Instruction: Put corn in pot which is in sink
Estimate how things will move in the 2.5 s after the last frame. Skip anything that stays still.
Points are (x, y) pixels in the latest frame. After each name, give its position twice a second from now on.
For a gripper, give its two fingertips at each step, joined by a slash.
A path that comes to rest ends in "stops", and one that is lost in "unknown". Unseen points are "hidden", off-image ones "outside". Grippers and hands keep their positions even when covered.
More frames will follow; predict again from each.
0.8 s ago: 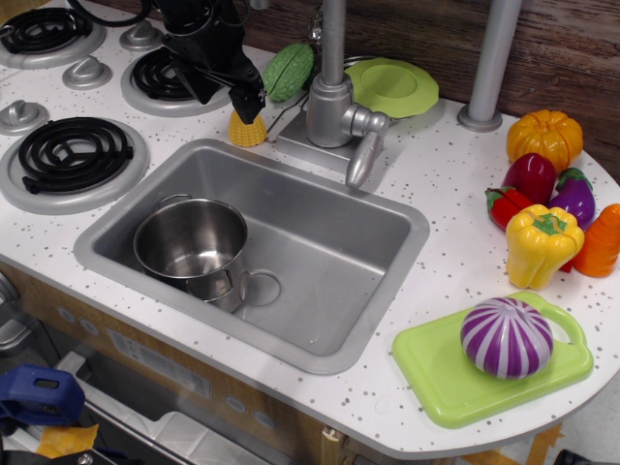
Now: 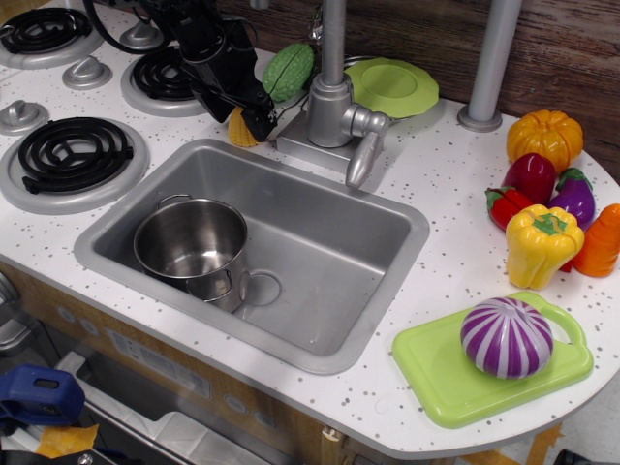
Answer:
yellow toy corn: (247, 127) (239, 127) (214, 115) (192, 138) (179, 189) (179, 262)
black robot gripper: (222, 121)/(262, 139) (219, 124)/(256, 141) (198, 113)/(232, 132) (174, 138)/(215, 155) (160, 190)/(203, 205) (148, 208)/(198, 223)

